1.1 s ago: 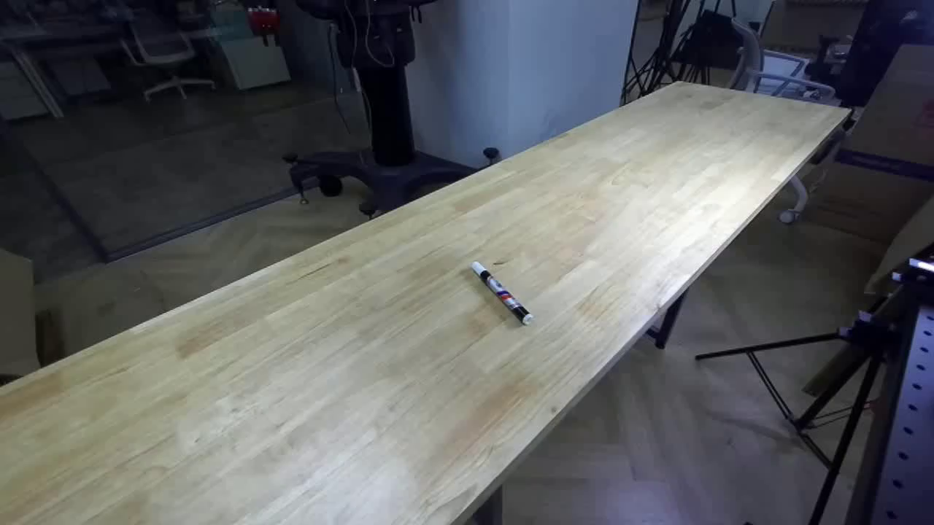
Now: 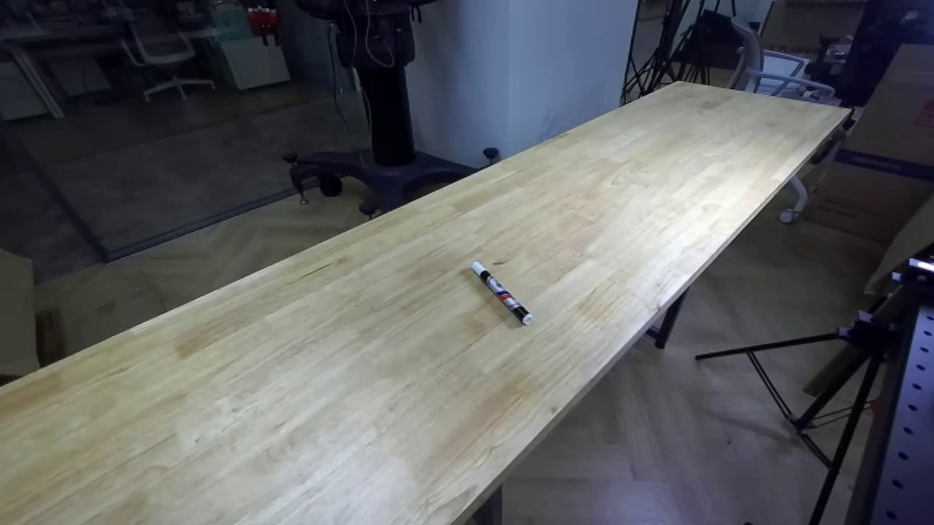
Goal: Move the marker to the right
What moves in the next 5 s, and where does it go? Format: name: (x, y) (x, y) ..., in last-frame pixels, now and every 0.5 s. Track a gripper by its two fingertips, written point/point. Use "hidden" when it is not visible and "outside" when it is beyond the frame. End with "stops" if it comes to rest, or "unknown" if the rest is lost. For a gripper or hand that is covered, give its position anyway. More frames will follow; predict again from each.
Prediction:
gripper: outside outside (664, 1)/(603, 2) outside (605, 20)/(540, 26) (580, 160)/(526, 187) (572, 233)/(521, 261) (571, 251)/(520, 277) (567, 273)/(517, 298) (549, 284)/(500, 305) (528, 292)/(502, 303)

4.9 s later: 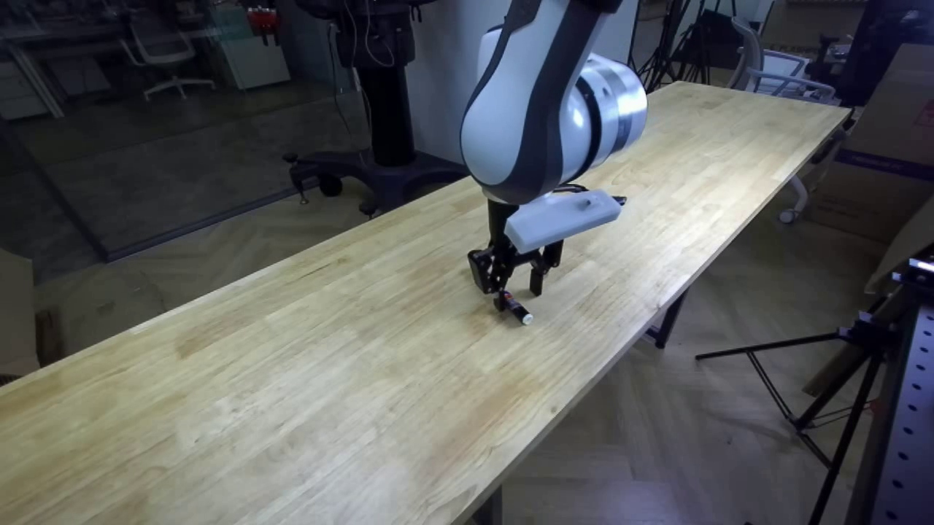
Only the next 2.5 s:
black marker with white cap: (502, 293) (510, 289) (537, 259) (566, 227) (595, 227) (589, 237)
gripper: (534, 293)/(501, 307) (519, 291)/(510, 295) (524, 278)/(516, 282) (573, 234)/(564, 236) (606, 233)/(594, 235) (613, 223)/(576, 230)

